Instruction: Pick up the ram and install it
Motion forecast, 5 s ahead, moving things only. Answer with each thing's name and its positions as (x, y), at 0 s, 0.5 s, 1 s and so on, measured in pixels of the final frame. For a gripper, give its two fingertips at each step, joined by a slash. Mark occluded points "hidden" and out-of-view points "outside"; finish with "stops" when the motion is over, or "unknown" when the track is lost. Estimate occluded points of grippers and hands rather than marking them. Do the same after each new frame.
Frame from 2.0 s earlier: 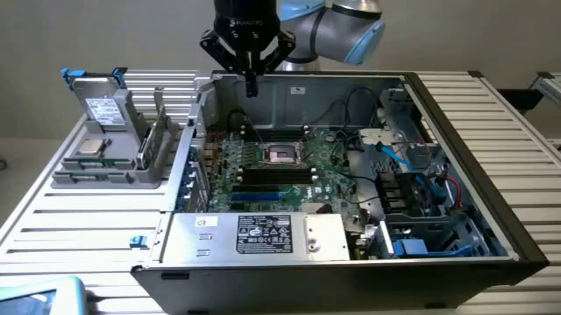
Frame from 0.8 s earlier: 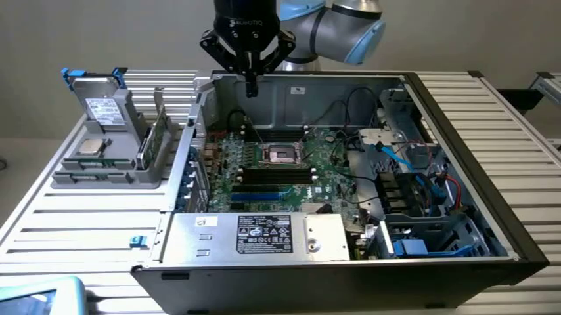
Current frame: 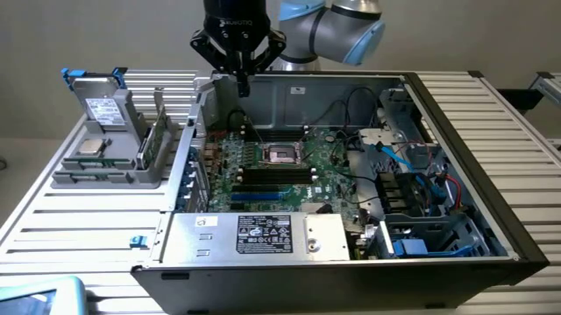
gripper: (245, 93)/(244, 93) (236, 93)/(236, 93) (225, 93)/(224, 93) (214, 93)/(213, 93) (201, 93)/(200, 93) (188, 93)/(188, 93) (175, 93)/(174, 93) (161, 94)/(160, 93) (147, 94)/(146, 94) (133, 94)/(132, 94) (119, 94)/(119, 94)

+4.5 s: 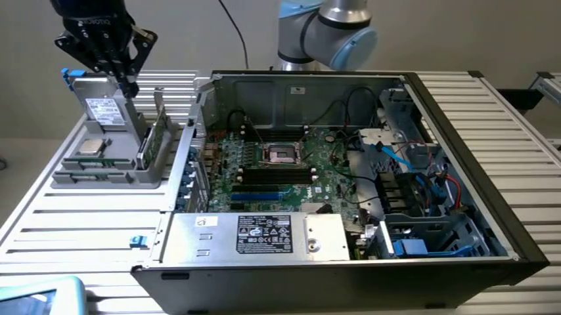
gripper: (133, 94)/(132, 94) (119, 94)/(119, 94) (107, 94)/(106, 94) (95, 94)/(94, 94) (83, 94)/(82, 94) (72, 93)/(71, 93) (67, 93)/(66, 93) stops

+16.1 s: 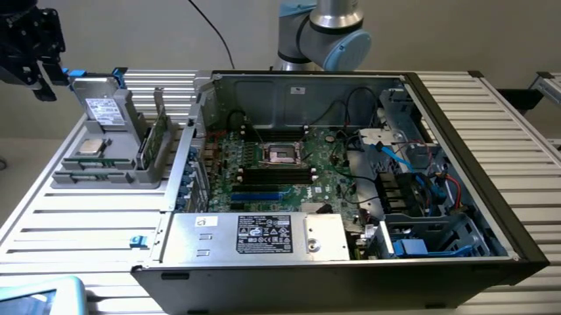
gripper: (61, 87)/(51, 98) (62, 84)/(48, 99) (63, 86)/(50, 101) (65, 90)/(52, 106) (68, 95)/(55, 111) (71, 100)/(58, 115) (73, 104)/(61, 120) (76, 109)/(64, 124) (78, 113)/(66, 128) (81, 116)/(70, 131) (81, 120)/(69, 135)

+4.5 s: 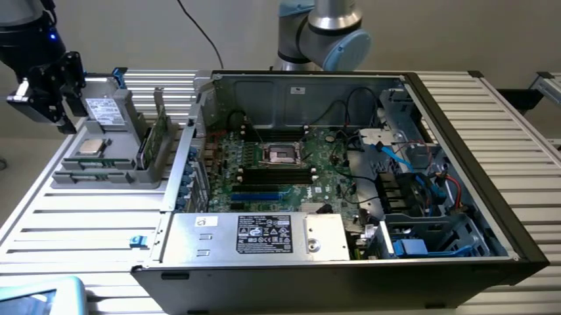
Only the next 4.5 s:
gripper: (81, 116)/(70, 131) (81, 120)/(69, 135) (82, 124)/(71, 139) (85, 128)/(74, 143) (87, 131)/(76, 147) (89, 135)/(79, 150) (91, 139)/(81, 154) (92, 143)/(82, 158) (93, 147)/(84, 163) (96, 151)/(86, 167)

